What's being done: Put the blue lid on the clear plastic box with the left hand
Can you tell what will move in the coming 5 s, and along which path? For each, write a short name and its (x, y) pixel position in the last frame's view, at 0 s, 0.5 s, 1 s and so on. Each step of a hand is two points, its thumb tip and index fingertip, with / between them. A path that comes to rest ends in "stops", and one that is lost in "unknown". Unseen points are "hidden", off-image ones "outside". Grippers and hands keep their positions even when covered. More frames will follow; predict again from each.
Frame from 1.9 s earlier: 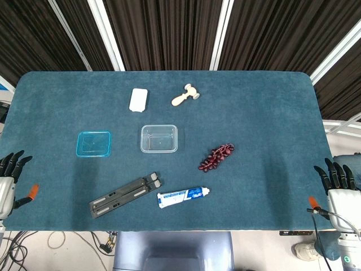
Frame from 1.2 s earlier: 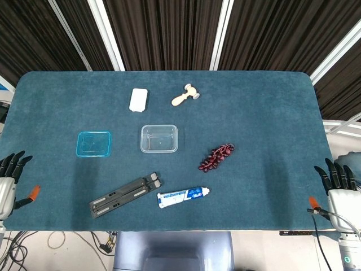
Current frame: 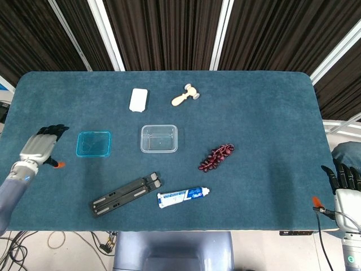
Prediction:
blue plastic lid: (94, 144) (94, 144) (94, 144) (94, 144) (94, 144) (94, 144) (94, 144) (93, 143) (92, 140) (101, 136) (131, 131)
left robot hand: (64, 164)/(69, 128) (75, 160)/(81, 125) (82, 158)/(90, 125) (90, 158)/(99, 126) (89, 160)/(98, 128) (90, 160)/(99, 128) (91, 159)/(100, 127) (90, 158)/(98, 127) (89, 156)/(97, 125) (97, 153)/(106, 121) (124, 148)/(135, 115)

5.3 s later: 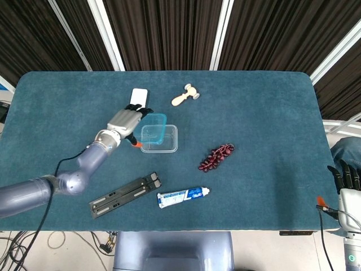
blue plastic lid: (149, 128) (158, 135) (159, 136) stops
left robot hand: (140, 145)/(153, 111) (153, 152)/(163, 119) (155, 153)/(163, 120) stops

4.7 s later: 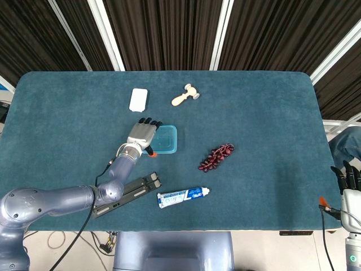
left robot hand: (156, 155)/(162, 123) (155, 155)/(162, 123) (155, 155)/(162, 122) (154, 155)/(162, 123) (152, 156)/(162, 123) (154, 149)/(165, 121) (160, 138)/(168, 122) (164, 132)/(168, 127) (167, 132)/(169, 128) stops

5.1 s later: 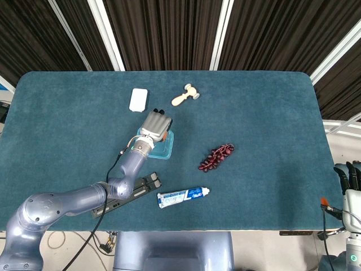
left robot hand: (166, 133)/(169, 129) (165, 130)/(167, 127) (166, 132)/(168, 129) (169, 134)/(171, 131) (170, 137)/(172, 133) (170, 137)/(172, 133) (170, 137)/(172, 133) (169, 136)/(172, 133) (163, 141)/(166, 138) (161, 149)/(164, 145) (163, 152)/(166, 148)

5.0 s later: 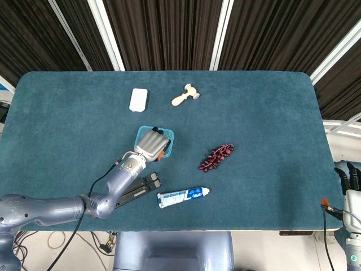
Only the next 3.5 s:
left robot hand: (163, 152)/(166, 148) (164, 155)/(168, 151) (164, 155)/(167, 151) (165, 156)/(169, 152) (164, 156)/(169, 152) (165, 151)/(168, 147) (115, 143)/(118, 118) (59, 173)/(54, 142)
right robot hand: (323, 198)/(335, 168) (323, 198)/(335, 168) (323, 198)/(335, 168) (323, 198)/(335, 168) (323, 198)/(335, 168) (323, 198)/(334, 168) (322, 198)/(333, 167) (319, 197)/(326, 166)

